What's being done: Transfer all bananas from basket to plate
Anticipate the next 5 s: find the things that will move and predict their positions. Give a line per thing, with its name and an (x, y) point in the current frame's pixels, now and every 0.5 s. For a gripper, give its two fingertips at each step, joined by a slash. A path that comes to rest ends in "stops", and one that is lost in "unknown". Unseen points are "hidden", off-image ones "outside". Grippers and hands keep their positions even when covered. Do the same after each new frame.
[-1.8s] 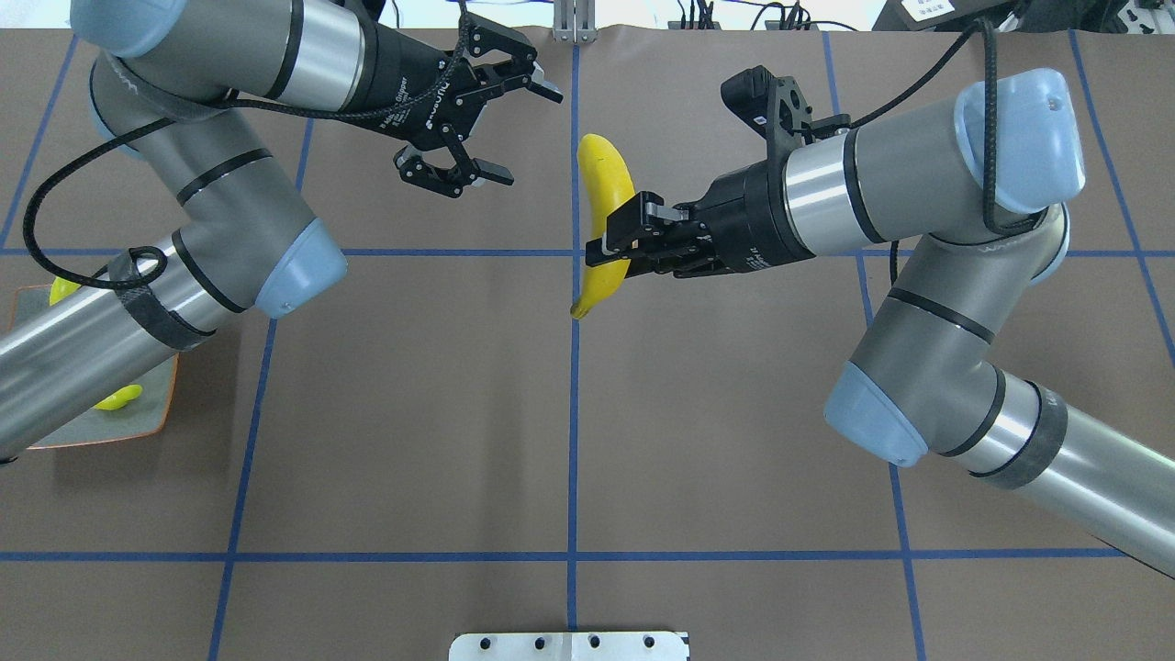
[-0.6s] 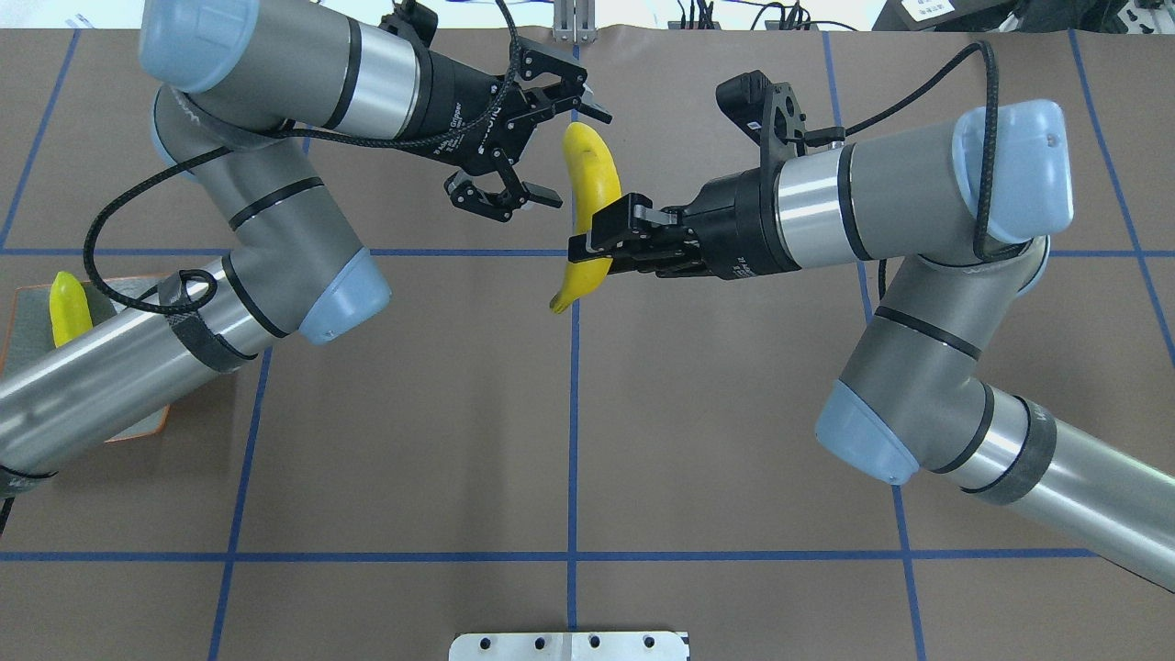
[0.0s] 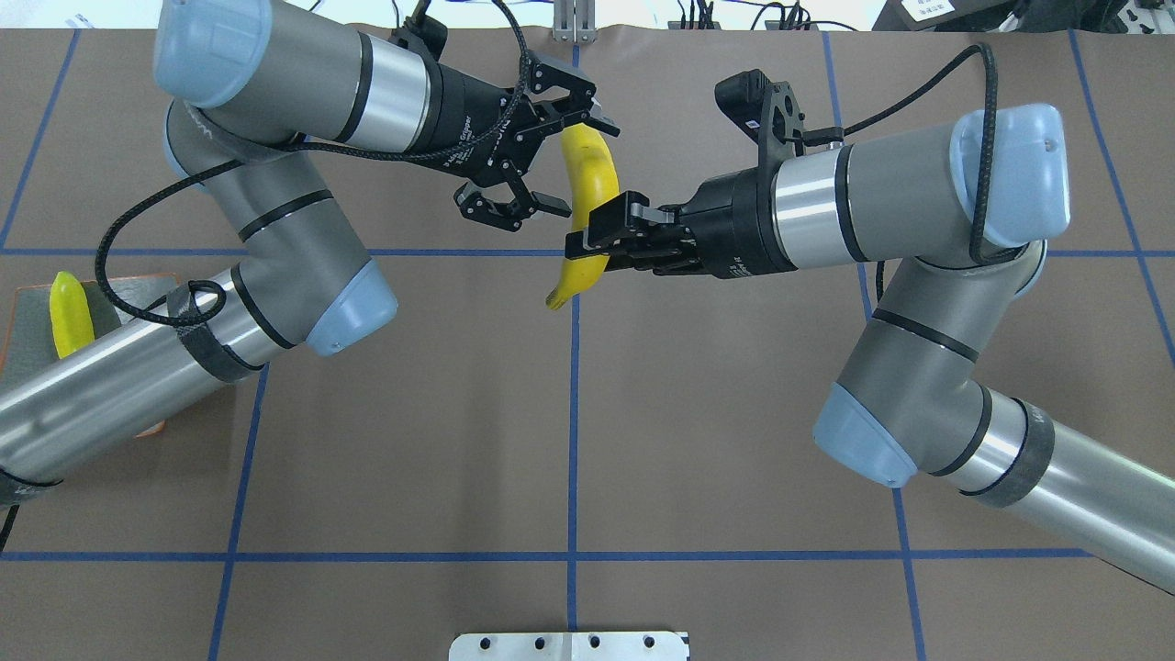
yellow banana: (589, 215) (594, 219) (599, 224) (582, 227) (491, 226) (289, 249) (142, 294) (72, 319) (52, 330) (36, 350) (17, 377)
robot's left gripper: (569, 206)/(612, 134) (581, 199)/(613, 146) (590, 196)/(612, 159) (586, 194)/(607, 160) (471, 189)/(489, 158) (265, 205)/(281, 178) (122, 269)/(142, 248) (60, 280)/(87, 261) (41, 293)/(71, 275) (27, 322)/(59, 304) (5, 347)/(37, 329)
robot's right gripper: (568, 249)/(595, 260) (560, 259)/(587, 269) (559, 260)/(587, 270) (567, 253)/(625, 274) (652, 254)/(701, 275) (751, 240)/(796, 265) (814, 241)/(859, 267) (829, 237)/(875, 265) stops

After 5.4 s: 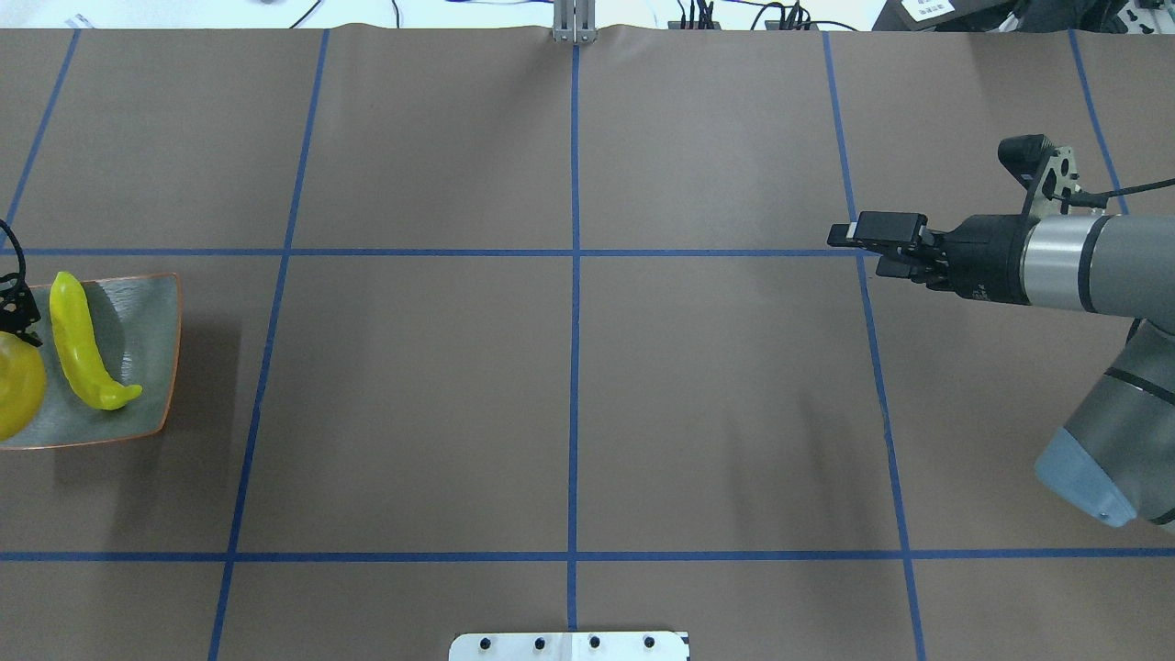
yellow banana: (15, 389) (50, 381) (70, 363) stops
robot's left gripper: (3, 358)/(36, 340) outside/(40, 344) outside/(57, 333) (35, 339)/(109, 298) (71, 305)/(142, 265) (89, 293)/(160, 253) (109, 280)/(179, 239) (114, 278)/(183, 238) (118, 277)/(186, 237) stops
robot's right gripper: (832, 236)/(877, 264) (832, 235)/(877, 263) (836, 237)/(880, 265) (878, 239)/(923, 268) (990, 243)/(1041, 262) (1119, 237)/(1173, 244) outside outside outside outside outside

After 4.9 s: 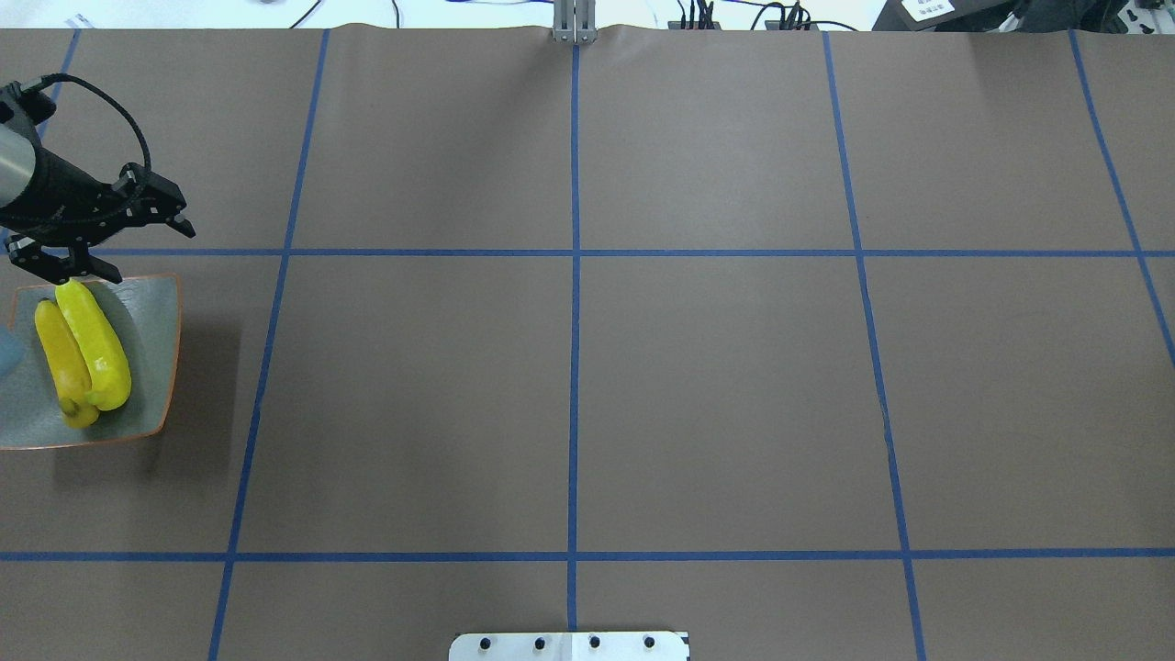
large yellow banana: hidden hidden hidden hidden hidden hidden hidden hidden hidden (1119, 172) (1012, 167)
robot's left gripper: (122, 274)/(190, 233) (134, 276)/(200, 234) (140, 275)/(205, 231) (142, 273)/(207, 228) (147, 271)/(211, 225) (154, 272)/(217, 225) (164, 266)/(226, 219) (174, 259)/(235, 212) (223, 228)/(278, 177) (293, 205)/(342, 146) (323, 193)/(368, 127)
robot's right gripper: outside outside outside outside outside outside outside outside outside (1118, 180)/(1134, 179) (950, 162)/(970, 165)

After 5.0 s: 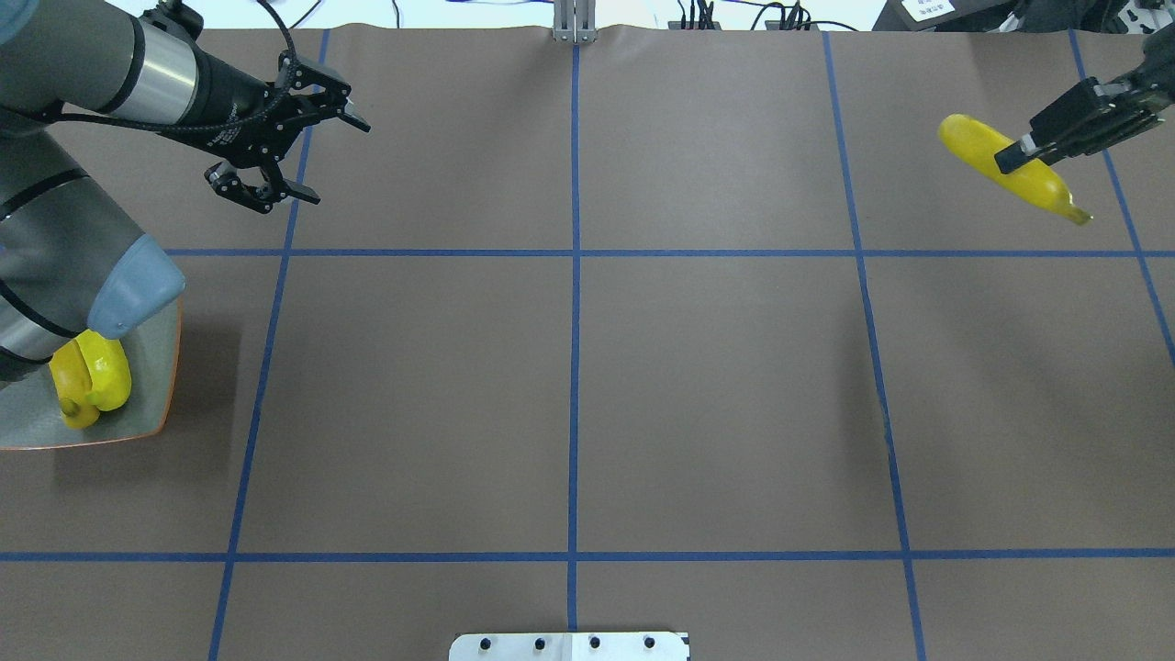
large yellow banana: (1012, 167) (854, 177) (734, 215) (657, 241) (611, 260) (597, 263) (588, 267) (582, 271) (567, 273) (548, 275) (538, 278)
robot's left gripper: (323, 193)/(368, 127) (349, 197)/(390, 127) (363, 205)/(404, 134) (391, 199)/(430, 124) (433, 201)/(474, 124) (467, 224)/(513, 149) (483, 247)/(533, 178) (482, 249)/(533, 181) (487, 254)/(538, 187) (490, 262)/(544, 199) (496, 268)/(551, 205)
robot's right gripper: (949, 162)/(970, 165) (806, 181)/(834, 181) (694, 219)/(725, 220) (625, 238)/(655, 245) (588, 252)/(618, 260) (576, 260)/(606, 266) (569, 278)/(598, 277) (561, 281)/(592, 277) (545, 291)/(576, 284) (526, 296)/(558, 286) (516, 300)/(549, 289)

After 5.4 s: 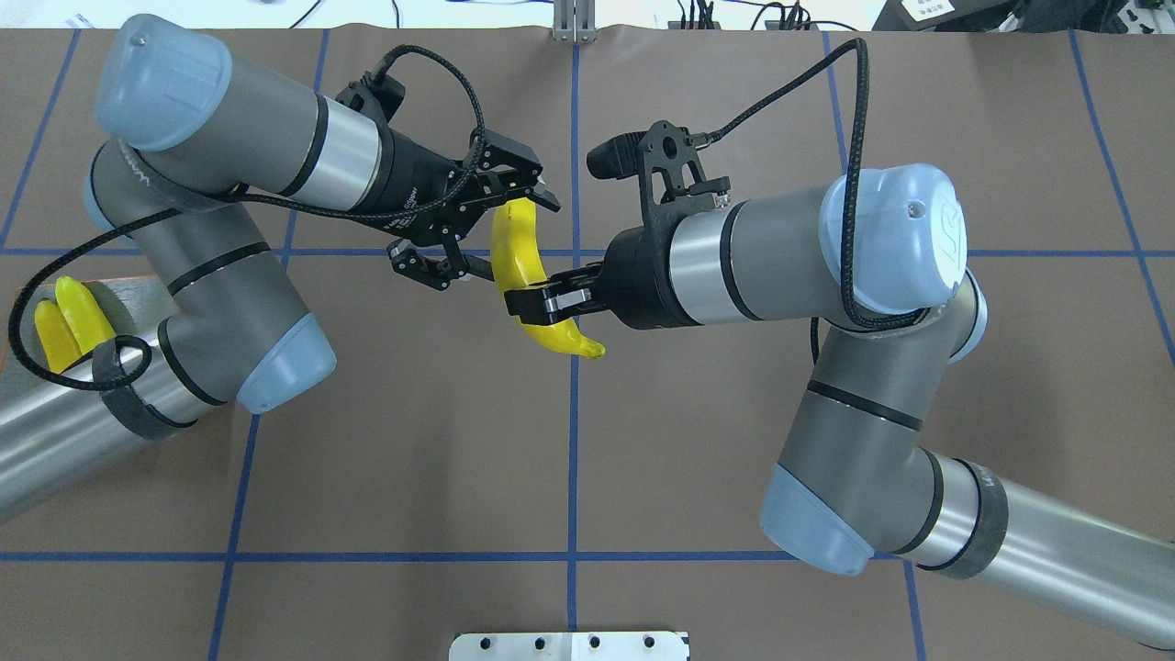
large yellow banana: (529, 281) (529, 281) (532, 278) (427, 293) (298, 302) (167, 303) (116, 307) (107, 316) (106, 327) (106, 337) (123, 331)
robot's left gripper: (498, 269)/(552, 207) (511, 264)/(549, 219) (519, 258)/(545, 228) (446, 276)/(472, 250) (258, 281)/(281, 260) (154, 278)/(175, 259) (127, 286)/(147, 268) (118, 295)/(139, 278) (109, 308)/(129, 291) (99, 316)/(125, 295) (69, 320)/(111, 283)
robot's right gripper: (511, 303)/(543, 291) (511, 302)/(543, 290) (509, 309)/(570, 284) (546, 309)/(611, 282) (599, 306)/(663, 284) (610, 296)/(675, 281) (612, 292)/(677, 278) stops

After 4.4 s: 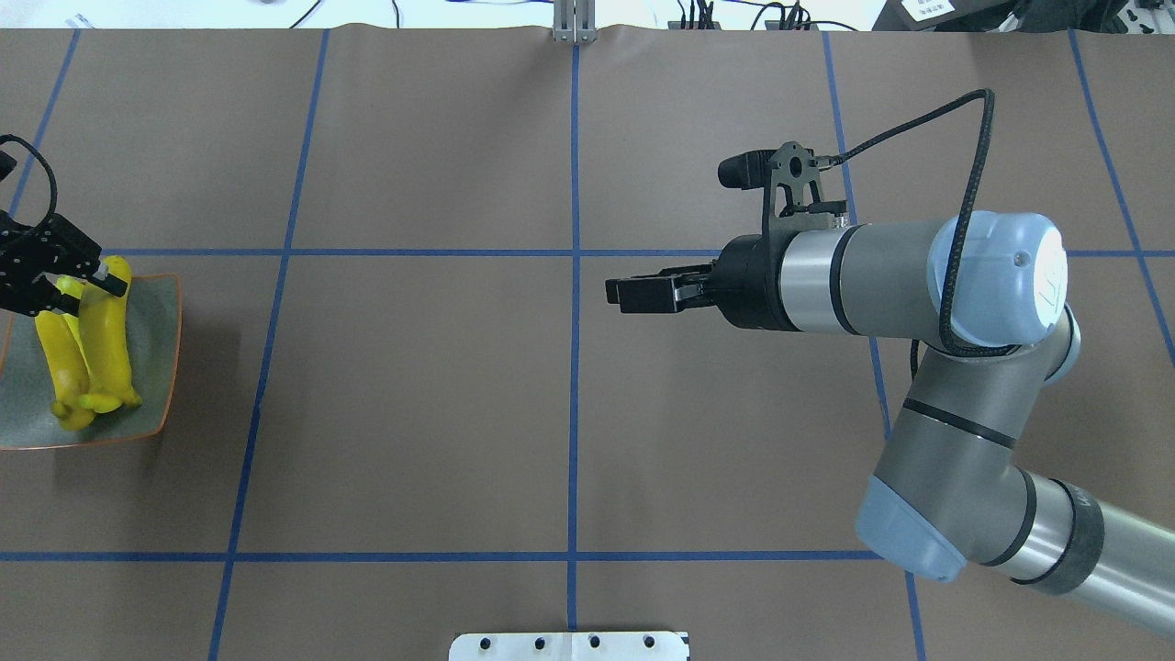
robot's left gripper: (102, 314)/(125, 295) (73, 322)/(116, 286) outside/(25, 231) outside outside outside outside outside outside stops
robot's right gripper: (611, 290)/(676, 277) (612, 288)/(677, 276) (678, 253)/(742, 254) (847, 236)/(910, 245) (912, 235)/(977, 244) (999, 232)/(1066, 231) (1151, 231)/outside outside outside outside outside

